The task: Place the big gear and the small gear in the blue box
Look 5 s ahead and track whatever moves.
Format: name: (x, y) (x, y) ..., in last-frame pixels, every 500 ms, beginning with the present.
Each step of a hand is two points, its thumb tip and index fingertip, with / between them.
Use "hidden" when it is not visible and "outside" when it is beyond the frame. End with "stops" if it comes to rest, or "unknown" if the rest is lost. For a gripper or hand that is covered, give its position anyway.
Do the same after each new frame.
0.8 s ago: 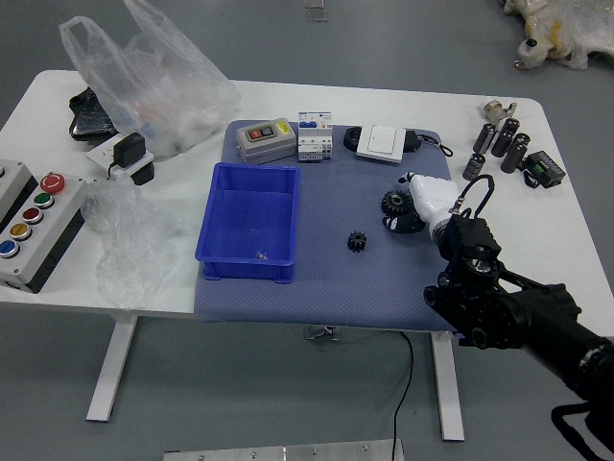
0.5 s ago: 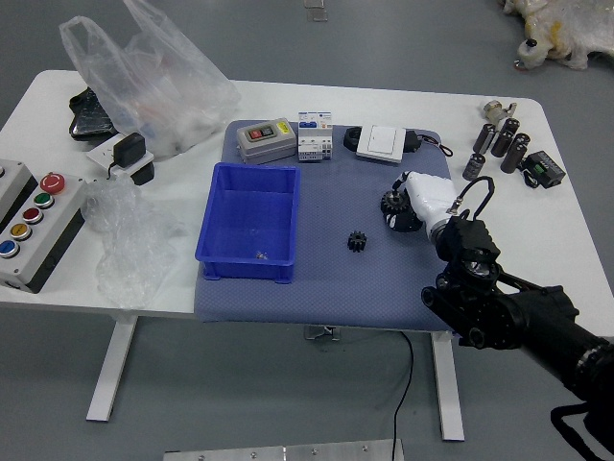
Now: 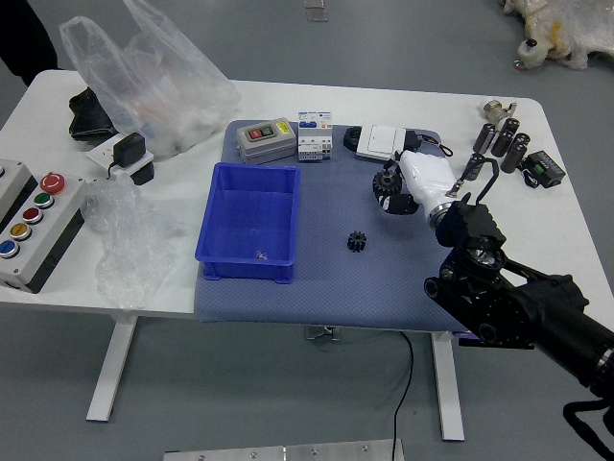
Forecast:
big black gear: (388, 184) (284, 192) (260, 219) (271, 233) (277, 241) stops
white and black robot hand: (383, 199)/(386, 169) (286, 209)/(281, 175) (263, 235)/(252, 206) (290, 219)/(283, 168) (329, 219)/(327, 163) (362, 240)/(364, 196) (355, 251)/(356, 213) (345, 254)/(348, 226) (349, 249)/(350, 235) (353, 228)/(353, 219) (358, 200)/(358, 188)

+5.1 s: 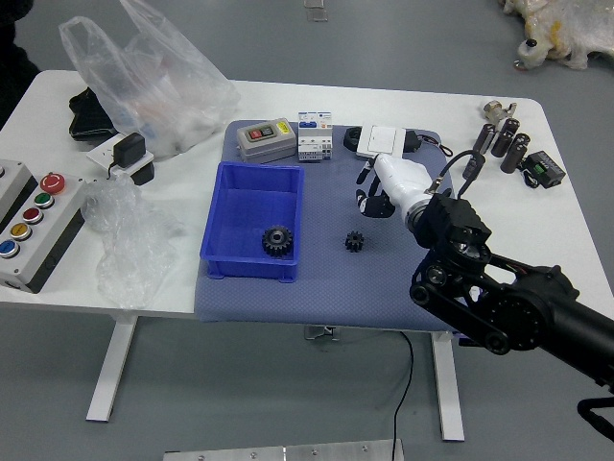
small black gear: (354, 241) (354, 241) (354, 241) (356, 237) (360, 219) (337, 196) (265, 198) (275, 217) stops
white and black robot hand: (359, 194)/(359, 181) (347, 243)/(345, 203) (354, 250)/(352, 214) (353, 251)/(354, 228) (358, 231)/(359, 210) (338, 209)/(337, 187) (269, 212)/(266, 187) (277, 199)/(285, 141) (341, 152)/(348, 107) (493, 146)/(485, 111) (612, 154)/(602, 109)

